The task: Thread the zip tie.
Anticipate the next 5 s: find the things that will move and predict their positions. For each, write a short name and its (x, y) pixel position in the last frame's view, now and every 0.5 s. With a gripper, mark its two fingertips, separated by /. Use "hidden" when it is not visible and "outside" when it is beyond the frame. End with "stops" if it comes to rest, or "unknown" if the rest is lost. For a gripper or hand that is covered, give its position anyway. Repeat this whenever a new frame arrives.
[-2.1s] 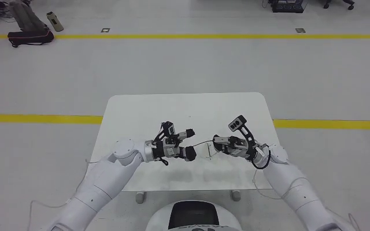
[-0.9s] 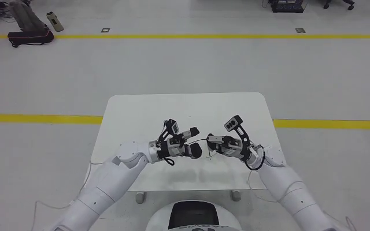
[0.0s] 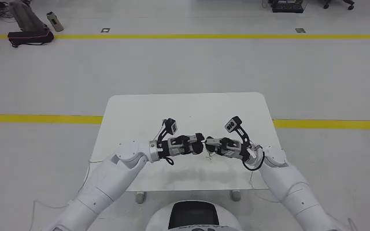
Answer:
black zip tie: (196, 143) (197, 144) (196, 145) (195, 145) (195, 145) (195, 145) (195, 145) (193, 142) (188, 136) (183, 131) (183, 131)
robot's left gripper: (202, 145)/(202, 136) (203, 144)/(203, 139) (203, 144)/(204, 141) (204, 145)/(204, 143) (204, 144)/(204, 144) (205, 144)/(205, 144) (204, 143)/(204, 143) (204, 142)/(204, 142) (193, 128)/(193, 128) stops
robot's right gripper: (205, 142)/(205, 142) (207, 143)/(207, 143) (206, 143)/(206, 144) (204, 144)/(204, 145) (204, 144)/(204, 144) (204, 144)/(204, 144) (218, 135)/(210, 147) (228, 131)/(214, 148) (226, 127)/(226, 140) (217, 128)/(227, 138) (206, 133)/(226, 140)

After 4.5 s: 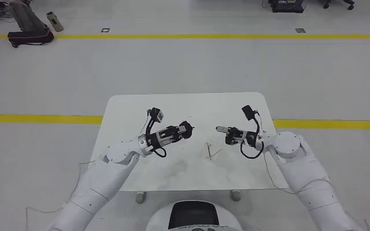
black zip tie: (183, 131) (183, 131) (181, 130) (175, 130) (170, 129) stops
robot's left gripper: (191, 127)/(191, 127) (191, 127)/(191, 127) (191, 127)/(191, 127) (183, 122)/(183, 122) (177, 125)/(177, 125) stops
robot's right gripper: (217, 128)/(227, 138) (206, 133)/(226, 140) (207, 137)/(233, 138) (207, 138)/(233, 138) (207, 138)/(233, 138) (208, 144)/(237, 139) (207, 146)/(236, 139) (205, 150)/(232, 140) (205, 153)/(232, 142) (207, 152)/(228, 142) (211, 151)/(219, 148)

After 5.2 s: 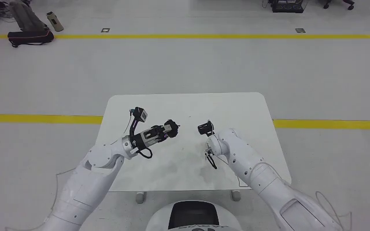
black zip tie: (209, 151) (209, 151) (209, 151) (209, 151) (209, 151) (209, 151) (208, 150) (208, 147) (212, 141) (216, 136) (219, 128)
robot's right gripper: (211, 151)/(217, 149) (210, 152)/(216, 149) (209, 151)/(214, 149) (209, 150)/(213, 149) (207, 150)/(212, 148) (209, 150)/(210, 150) (209, 148)/(209, 148) (210, 144)/(210, 144) (216, 137)/(216, 137) (214, 133)/(215, 133) (219, 124)/(219, 124)

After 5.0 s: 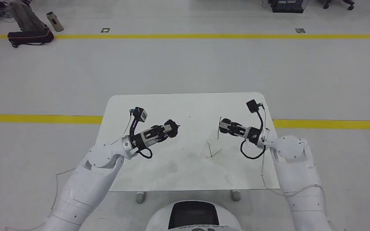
black zip tie: (169, 129) (168, 129) (172, 132) (179, 134) (177, 133) (173, 131) stops
black zip tie: (219, 128) (227, 122) (233, 119) (229, 114) (218, 114) (213, 116) (210, 113) (204, 111) (198, 110) (195, 112) (192, 113)
robot's left gripper: (177, 125)/(177, 125) (177, 125)/(177, 125) (180, 127)/(180, 127) (183, 127)/(183, 127) (185, 127)/(185, 127) (180, 125)/(180, 125) stops
robot's right gripper: (219, 124)/(219, 124) (223, 120)/(223, 120) (236, 114)/(236, 114) (235, 108)/(235, 108) (220, 109)/(220, 109) (215, 112)/(215, 112) (213, 111)/(213, 111) (202, 106)/(202, 106) (200, 107)/(200, 107) (194, 110)/(195, 110) (193, 111)/(193, 111)

